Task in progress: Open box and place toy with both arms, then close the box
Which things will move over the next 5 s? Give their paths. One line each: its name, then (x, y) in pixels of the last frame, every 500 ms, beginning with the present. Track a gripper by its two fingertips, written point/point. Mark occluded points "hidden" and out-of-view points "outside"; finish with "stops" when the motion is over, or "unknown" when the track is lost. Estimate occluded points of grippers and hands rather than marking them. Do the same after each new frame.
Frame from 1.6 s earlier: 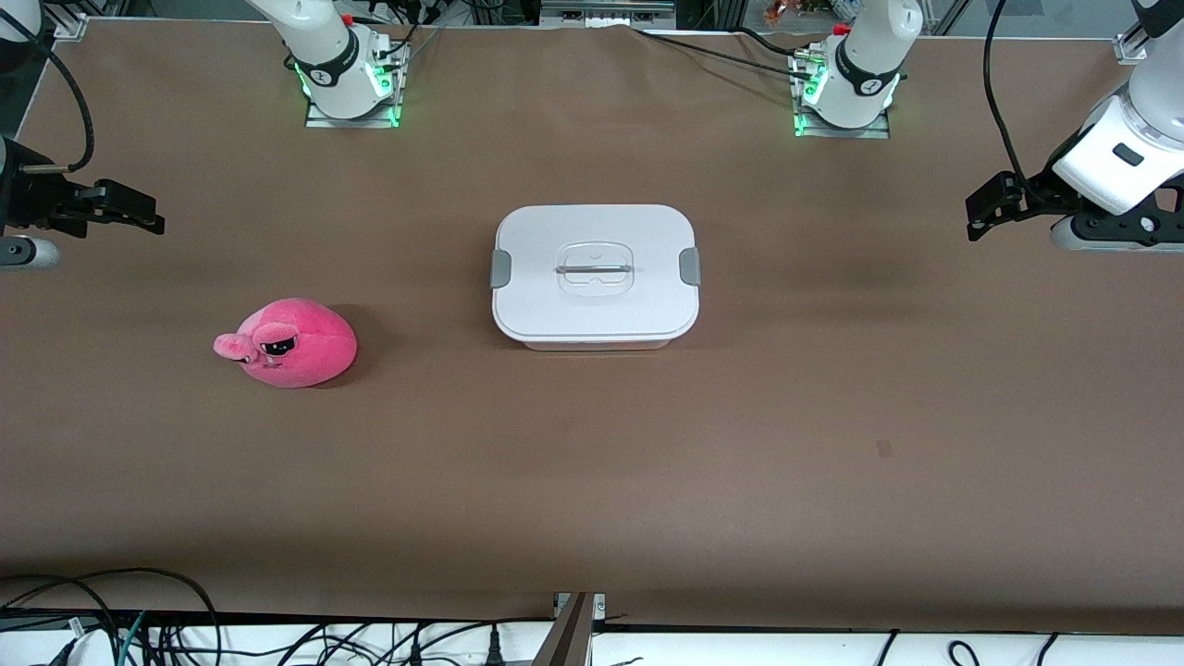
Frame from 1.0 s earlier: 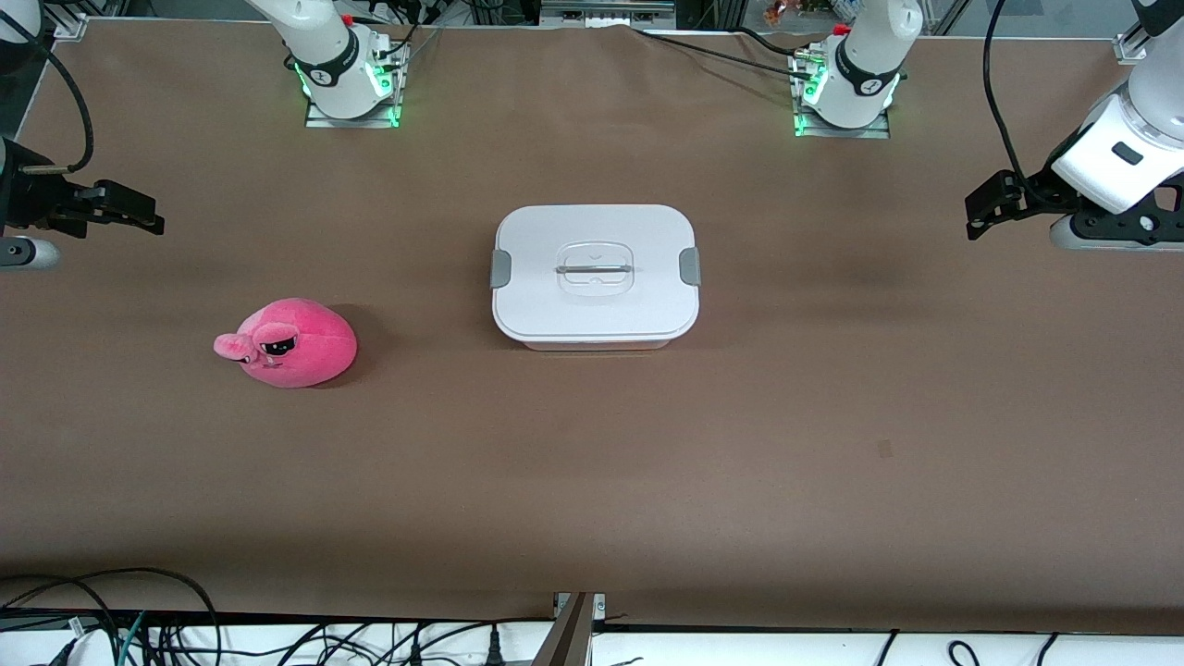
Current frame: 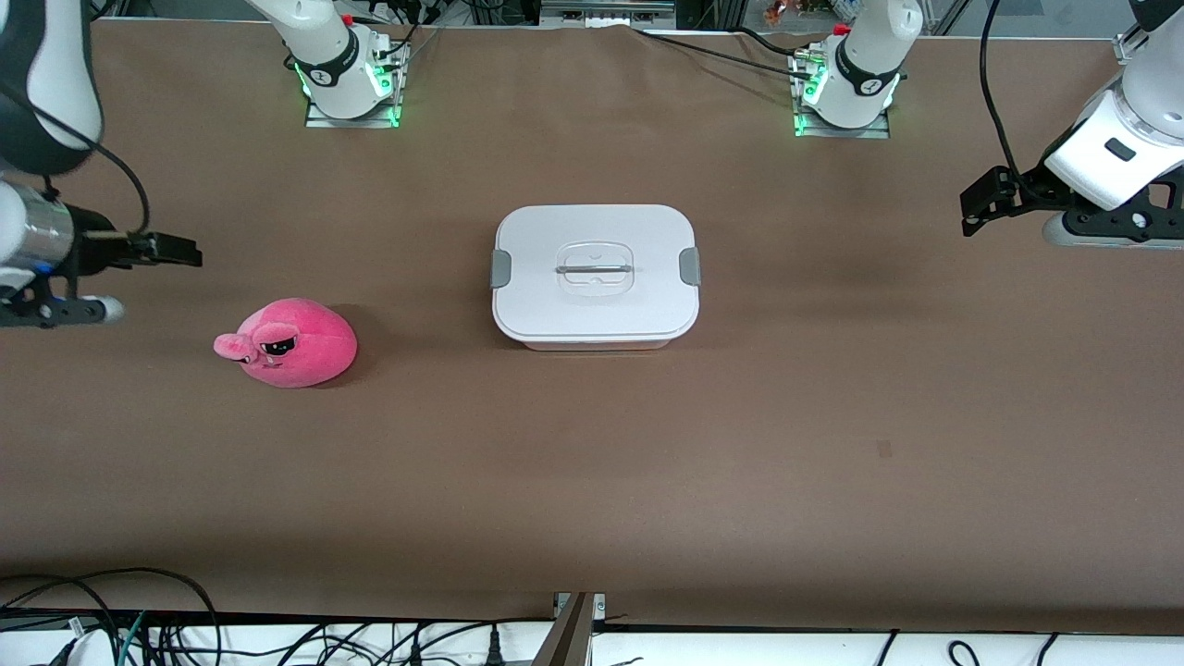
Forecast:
pink plush toy: (290, 342) (290, 342) (290, 342) (291, 343) (294, 346) (298, 350) (299, 351) (309, 347) (316, 331) (400, 305) (456, 281)
white box lid with grey clips: (596, 272) (596, 272) (596, 272) (596, 272) (596, 272) (596, 272) (595, 272) (594, 275) (678, 268) (792, 299) (835, 309)
robot's left gripper: (975, 226)/(1056, 228) (974, 229)/(1056, 231) (949, 210)/(1028, 215) (752, 182)/(810, 216) (648, 225)/(677, 278) (605, 244)/(620, 297) (596, 263)/(600, 277) (591, 263)/(592, 267) (678, 245)/(680, 249) (819, 301)/(819, 306) (845, 301)/(845, 306)
robot's right gripper: (133, 262)/(197, 260) (177, 299)/(236, 297) (210, 311)/(265, 309) (228, 317)/(282, 315) (235, 335)/(288, 334) (249, 348)/(289, 347) (268, 350)/(276, 349) (281, 346)/(286, 346) (284, 331)/(290, 330) (373, 307)/(378, 304) (453, 259)/(457, 254)

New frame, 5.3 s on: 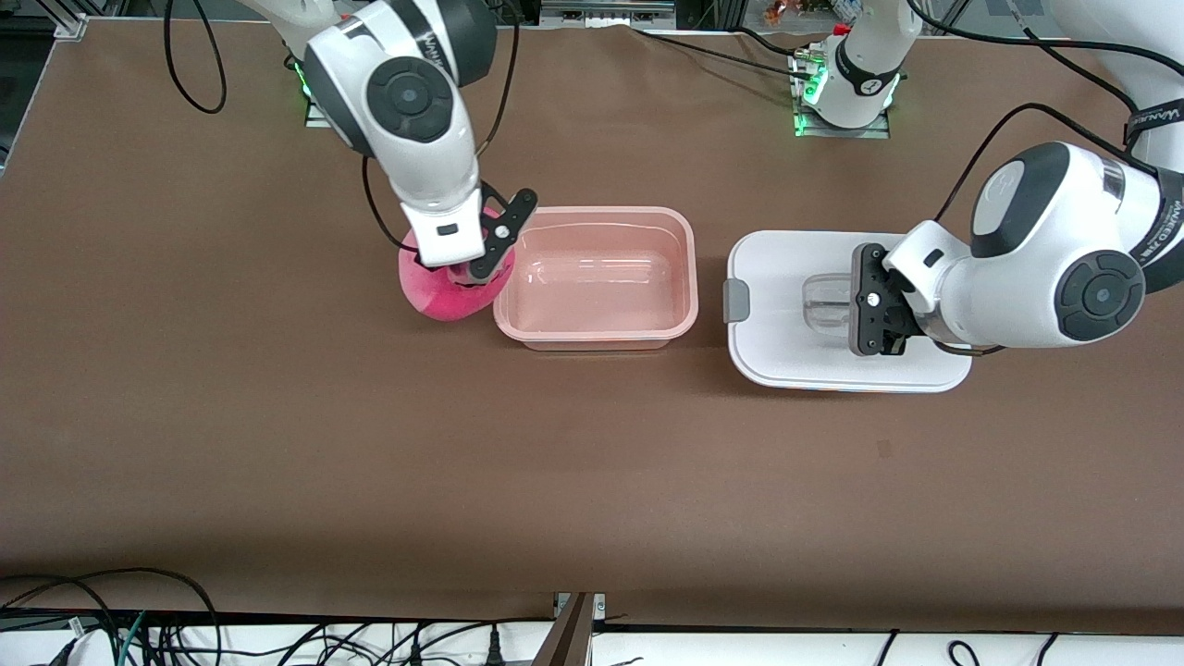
pink plush toy: (455, 270) (483, 266) (537, 278) (566, 292) (566, 292) hidden hidden hidden hidden hidden hidden
white box lid with grey clips: (847, 311) (851, 312) (853, 313) (853, 313) (733, 293) (646, 287) (610, 282) (599, 273) stops
robot's left gripper: (863, 305)/(863, 310) (868, 307)/(868, 312) (868, 307)/(868, 312) (867, 307)/(867, 312) (757, 279)/(756, 284) (642, 289)/(641, 294) (612, 275)/(612, 280) (605, 270)/(605, 274) stops
robot's right gripper: (457, 252)/(461, 247) (503, 256)/(506, 251) (519, 256)/(552, 229) (449, 256)/(508, 225) (262, 313)/(331, 301) (166, 308)/(232, 309) (95, 282)/(164, 285) (72, 257)/(146, 260) (44, 238)/(118, 241) (59, 215)/(132, 219) (60, 219)/(133, 222)

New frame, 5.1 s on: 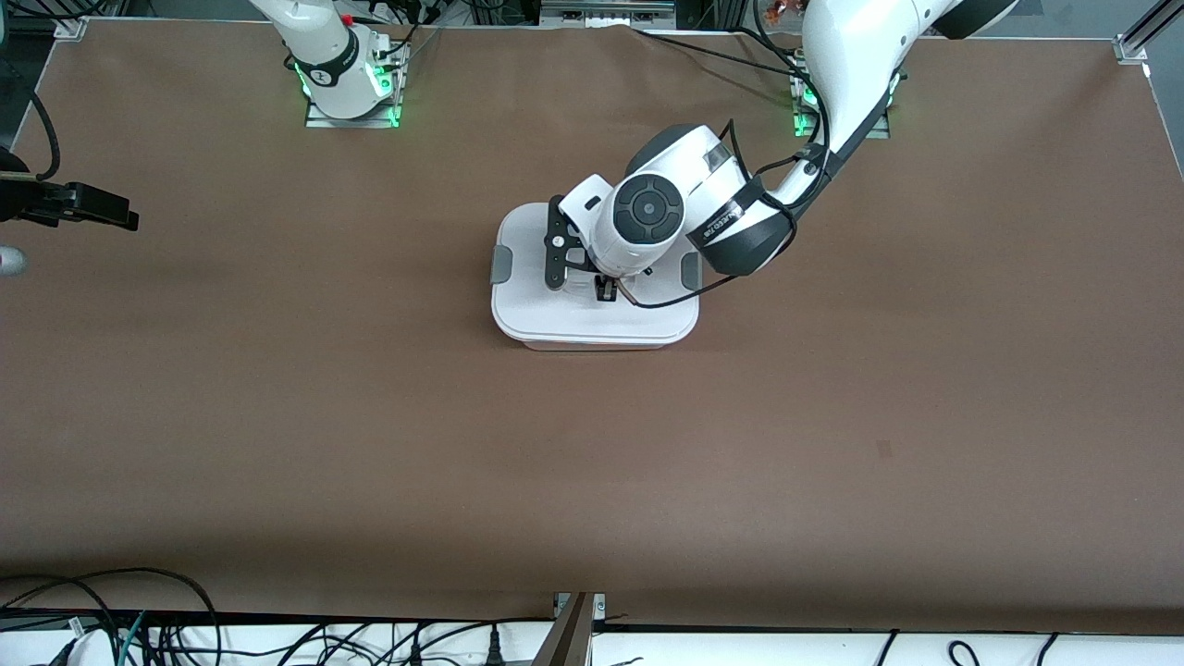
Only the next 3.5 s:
robot's left gripper: (600, 269)/(599, 273) (599, 268)/(599, 272) (599, 266)/(599, 270) (602, 256)/(601, 276) (623, 214)/(639, 272) (735, 216)/(780, 268) (866, 225)/(942, 254) (958, 269)/(1042, 276)

